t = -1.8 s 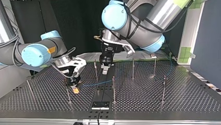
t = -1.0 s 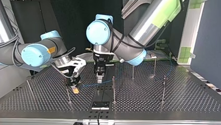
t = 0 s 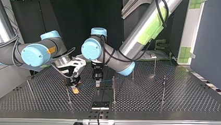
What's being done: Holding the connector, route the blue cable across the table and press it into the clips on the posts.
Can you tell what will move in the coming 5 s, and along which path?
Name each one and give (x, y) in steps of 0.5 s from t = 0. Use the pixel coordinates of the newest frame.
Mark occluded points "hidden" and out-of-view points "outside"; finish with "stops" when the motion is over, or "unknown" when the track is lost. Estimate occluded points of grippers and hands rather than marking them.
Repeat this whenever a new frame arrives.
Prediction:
blue cable with connector: (133, 62) (133, 62) (133, 62) (133, 62) (132, 62) (131, 62) (130, 62) (130, 62) (130, 62) stops
robot's left gripper: (98, 83) (99, 83) (102, 78) (102, 74) (100, 66) (102, 58) (104, 55) (101, 57) (100, 65) (103, 69) (104, 73)
robot's right gripper: (79, 88) (79, 88) (81, 83) (82, 77) (83, 72) (84, 66) (86, 56) (83, 58) (81, 59) (78, 61) (73, 64)

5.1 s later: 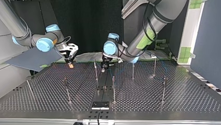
robot's left gripper: (103, 71) (104, 71) (106, 74) (107, 73) (104, 68) (97, 61) (87, 56) (87, 55) (86, 59) (83, 64) (85, 63)
robot's right gripper: (73, 64) (71, 64) (66, 69) (66, 69) (67, 69) stops

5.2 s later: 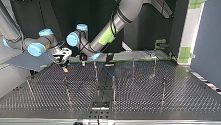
blue cable with connector: (125, 64) (125, 64) (124, 65) (124, 69) (123, 71) (123, 71) stops
robot's left gripper: (84, 64) (85, 66) (79, 68) (73, 73) (73, 78) (77, 86) (79, 89) (78, 87) (80, 84) (75, 79) (74, 76)
robot's right gripper: (68, 68) (68, 68) (62, 72) (56, 76) (49, 81) (51, 81) (48, 83) (45, 84) stops

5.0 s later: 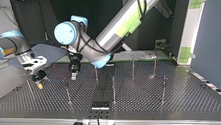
robot's left gripper: (74, 76) (73, 75) (65, 62) (72, 59) (83, 59) (96, 63) (105, 63) (104, 55) (108, 50) (112, 44) (116, 38)

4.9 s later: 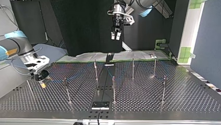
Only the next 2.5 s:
robot's left gripper: (116, 39) (120, 33) (121, 31) stops

